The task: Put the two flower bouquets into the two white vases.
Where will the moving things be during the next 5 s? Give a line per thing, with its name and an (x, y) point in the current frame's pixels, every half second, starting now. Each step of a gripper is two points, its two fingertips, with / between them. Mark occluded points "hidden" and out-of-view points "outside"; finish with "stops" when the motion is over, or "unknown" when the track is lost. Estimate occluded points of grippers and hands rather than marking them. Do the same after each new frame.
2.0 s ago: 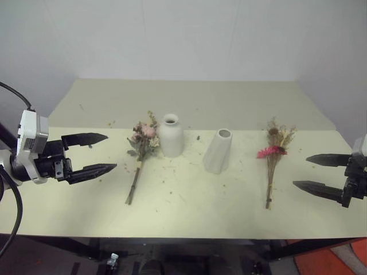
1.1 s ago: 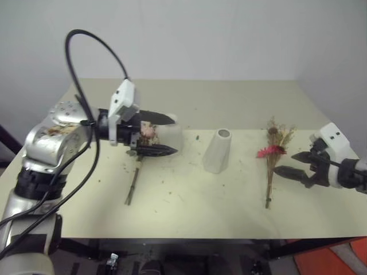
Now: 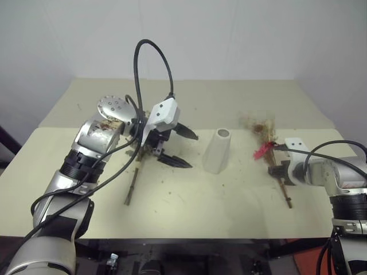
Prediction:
dried bouquet with magenta flowers: (270, 154) (289, 81) (282, 45) (268, 36) (260, 46) (253, 57) (247, 67) (242, 76) (238, 88) (236, 98) (239, 100)
left gripper: (198, 139)/(193, 167) (180, 127)/(183, 152) (175, 131)/(178, 154) (171, 134)/(175, 156) (169, 133)/(174, 156) (168, 132)/(172, 155) (166, 131)/(171, 154) (165, 131)/(170, 153) (160, 131)/(166, 153) (154, 133)/(162, 154) (141, 168)/(149, 169)
right gripper: (271, 167)/(268, 171) (274, 125)/(269, 128) (259, 90)/(255, 92) (243, 66)/(240, 66) (236, 80)/(232, 80) (230, 92)/(226, 92) (225, 104)/(220, 104) (227, 113)/(219, 117) (239, 125)/(227, 138) (251, 147)/(237, 170) (221, 151)/(214, 182)

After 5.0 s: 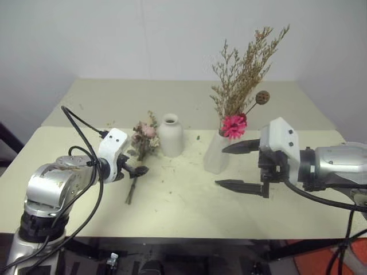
dried bouquet with pale pink roses: (142, 151) (143, 151) (133, 117) (123, 84) (114, 41) (127, 38) (140, 34) (153, 36) (160, 42) (167, 54) (170, 63)
left gripper: (141, 168)/(149, 169) (148, 164)/(154, 166) (139, 137)/(144, 139) (130, 110)/(134, 112) (123, 72)/(126, 73) (137, 66)/(141, 67) (151, 60)/(155, 61) (163, 59)/(167, 60) (169, 64)/(173, 65) (174, 77)/(178, 78) (174, 84)/(180, 87)
right gripper: (221, 151)/(214, 182) (212, 153)/(208, 182) (211, 149)/(204, 176) (211, 146)/(200, 169) (210, 142)/(196, 163) (209, 141)/(193, 161) (209, 141)/(189, 159) (209, 140)/(187, 157) (209, 138)/(187, 155) (212, 137)/(189, 154) (213, 137)/(190, 154)

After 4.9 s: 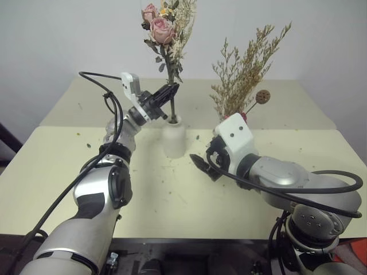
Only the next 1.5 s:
dried bouquet with pale pink roses: (170, 61) (170, 69) (171, 74) (170, 79)
left gripper: (175, 82)/(179, 84) (170, 88)/(183, 96) (159, 96)/(169, 108) (143, 105)/(151, 122)
right gripper: (213, 137)/(190, 154) (214, 137)/(191, 155) (224, 138)/(201, 157) (232, 139)/(209, 158)

